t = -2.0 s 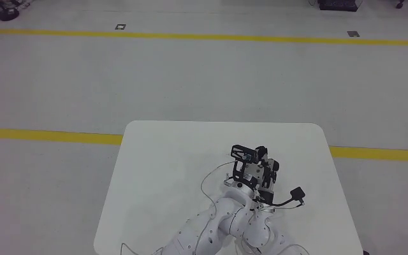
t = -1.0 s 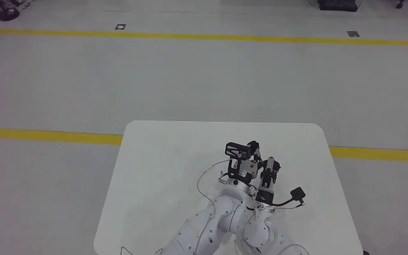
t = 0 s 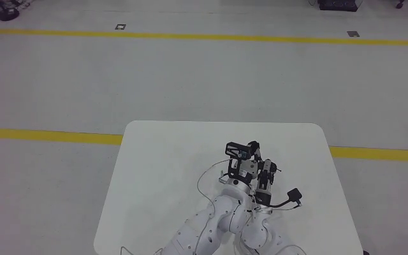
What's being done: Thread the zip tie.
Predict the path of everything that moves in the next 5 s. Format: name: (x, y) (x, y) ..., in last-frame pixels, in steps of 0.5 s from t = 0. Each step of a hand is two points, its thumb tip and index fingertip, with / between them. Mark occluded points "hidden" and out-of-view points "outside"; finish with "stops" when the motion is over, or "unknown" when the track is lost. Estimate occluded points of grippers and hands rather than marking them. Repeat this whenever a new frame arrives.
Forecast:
left robot hand: (257, 150)/(256, 146) (258, 149)/(257, 144) (258, 149)/(257, 144) (258, 149)/(257, 144) (264, 152)/(262, 148) (266, 154)/(265, 150) (270, 157)/(269, 153) stops

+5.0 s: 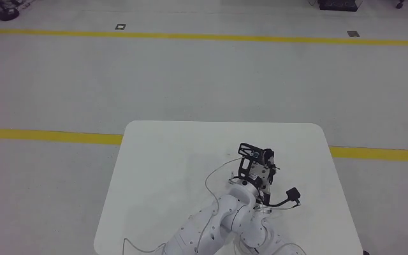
black zip tie: hidden hidden hidden hidden (254, 142) (254, 143) (248, 137) (242, 132) (236, 129) (237, 127) (237, 125)
black zip tie: (270, 166) (270, 166) (272, 166) (268, 165) (268, 153) (270, 154) (266, 145) (260, 138) (255, 132) (256, 128) (256, 125)
left robot hand: (272, 157)/(270, 153) (268, 155)/(266, 150) (260, 151)/(259, 147) (257, 149)/(256, 145) (251, 137)/(250, 133) (251, 138)/(249, 134) (243, 133)/(242, 129) (236, 128)/(234, 125) (229, 127)/(226, 124) (228, 125)/(225, 122) (227, 123)/(224, 120)

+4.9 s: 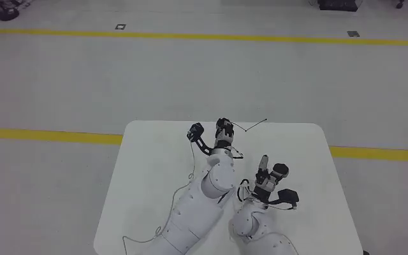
black zip tie: (237, 125) (237, 125) (237, 125) (240, 126) (248, 128) (254, 131) stops
black zip tie: (256, 125) (256, 125) (256, 124) (259, 125) (267, 126) (273, 131) (276, 133) stops
left robot hand: (227, 123)/(224, 120) (227, 123)/(224, 120) (227, 123)/(224, 120) (230, 124)/(228, 121) (238, 126)/(235, 122) (244, 128)/(241, 125) stops
right robot hand: (260, 169)/(265, 156) (266, 168)/(272, 155) (277, 167)/(282, 154) (276, 165)/(282, 151) (268, 160)/(275, 147) (260, 156)/(266, 144) (257, 154)/(263, 142) (255, 152)/(263, 141) stops

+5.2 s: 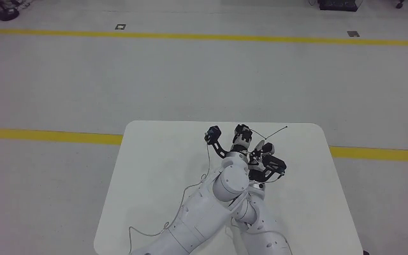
black zip tie: (257, 133) (252, 131) (250, 129) (248, 129) (242, 126) (241, 128) (245, 130) stops
black zip tie: (276, 133) (272, 132) (269, 129) (267, 128) (262, 125) (260, 128) (264, 131) stops
left robot hand: (246, 129)/(244, 127) (242, 128)/(240, 125) (240, 127)/(238, 124) (238, 126)/(236, 124) (233, 124)/(230, 122) (232, 126)/(230, 123) (236, 128)/(233, 124) stops
right robot hand: (256, 150)/(263, 141) (254, 149)/(261, 140) (253, 148)/(261, 139) (251, 148)/(258, 138) (249, 149)/(256, 139) (249, 149)/(256, 139) (247, 149)/(254, 139) stops

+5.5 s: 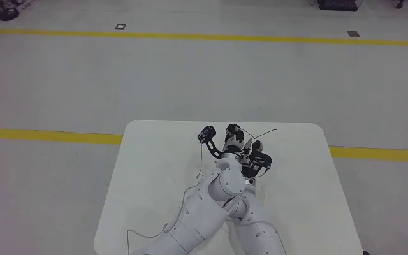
right robot hand: (245, 148)/(251, 138) (246, 147)/(252, 139) (247, 147)/(253, 139) (250, 145)/(254, 139) (252, 143)/(255, 139) (251, 143)/(254, 138) (250, 145)/(254, 139) (251, 144)/(254, 139) (251, 143)/(254, 139) stops

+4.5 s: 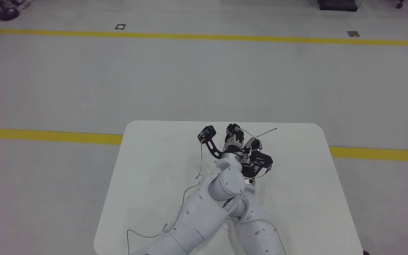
right robot hand: (251, 143)/(254, 138) (253, 142)/(256, 139) (253, 142)/(255, 139) (254, 142)/(256, 139) (254, 142)/(256, 139) (254, 142)/(256, 139) (257, 142)/(259, 139) (261, 143)/(264, 140) (276, 144)/(279, 141) (293, 148)/(295, 145) (291, 155)/(292, 142)

